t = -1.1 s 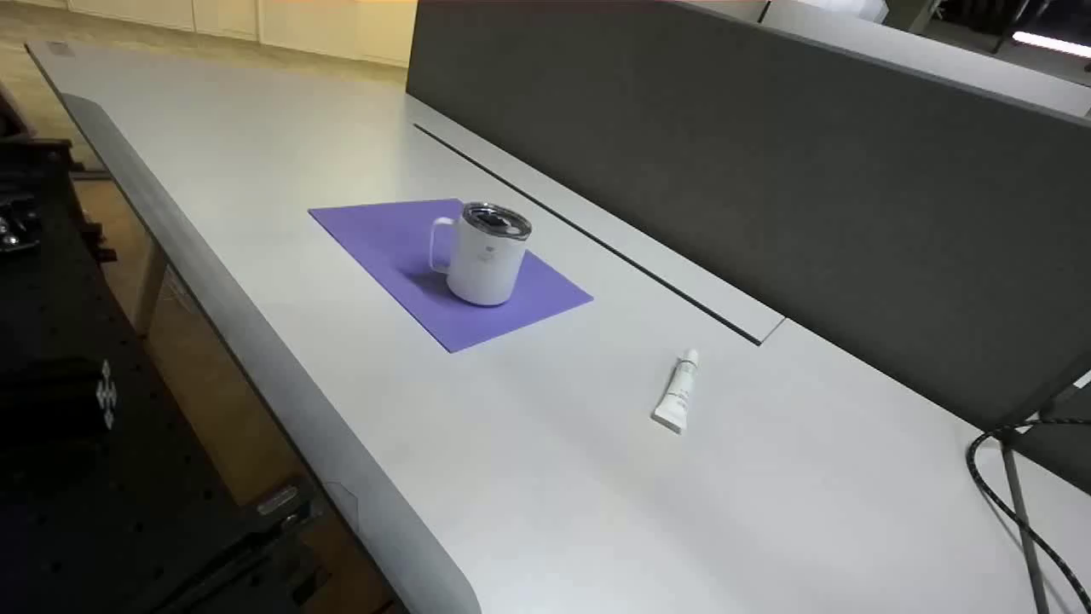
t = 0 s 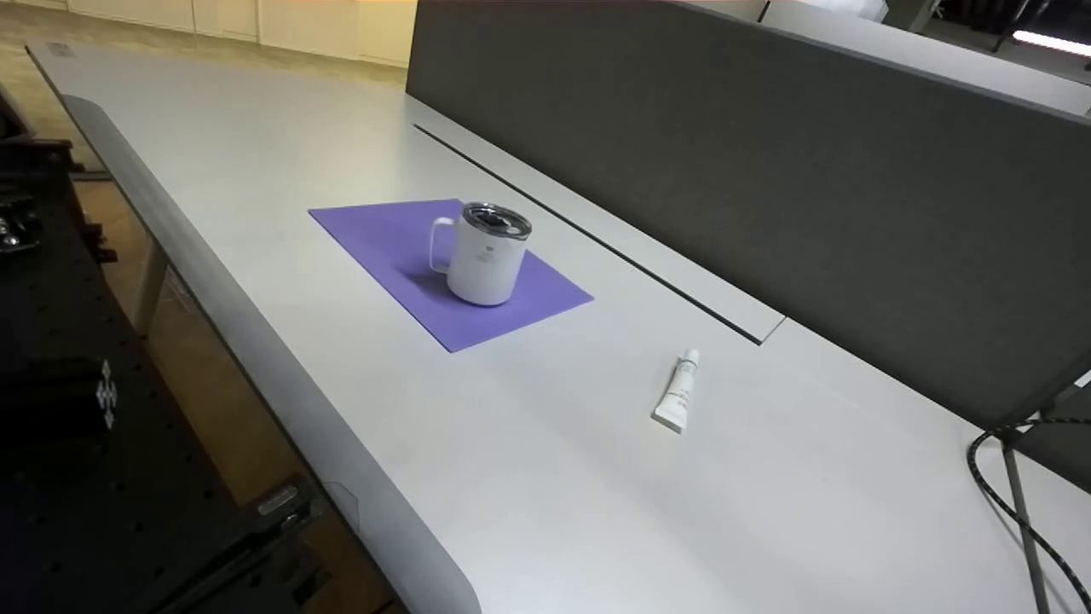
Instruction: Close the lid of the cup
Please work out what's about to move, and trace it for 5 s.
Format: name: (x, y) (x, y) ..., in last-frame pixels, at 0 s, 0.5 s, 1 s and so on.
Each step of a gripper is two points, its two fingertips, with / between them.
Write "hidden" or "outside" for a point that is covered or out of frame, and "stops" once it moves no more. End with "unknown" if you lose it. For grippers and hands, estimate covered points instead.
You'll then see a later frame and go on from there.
black robot gripper: outside outside outside outside outside (545, 106)/(551, 108) (534, 155)/(541, 157) (527, 170)/(534, 173) (515, 190)/(521, 194) (499, 215)/(504, 219) (493, 221)/(498, 225)

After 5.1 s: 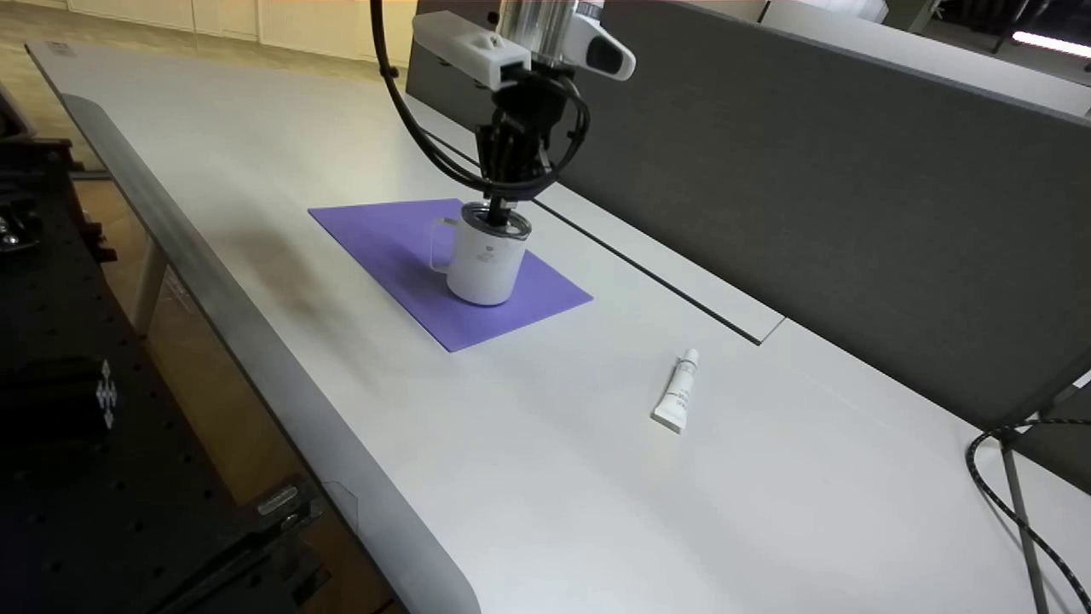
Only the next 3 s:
black robot gripper: (493, 222)/(498, 225) (488, 220)/(493, 223) (490, 216)/(495, 220) (506, 188)/(514, 192) (508, 150)/(525, 160) (495, 133)/(539, 157) (488, 123)/(547, 155)

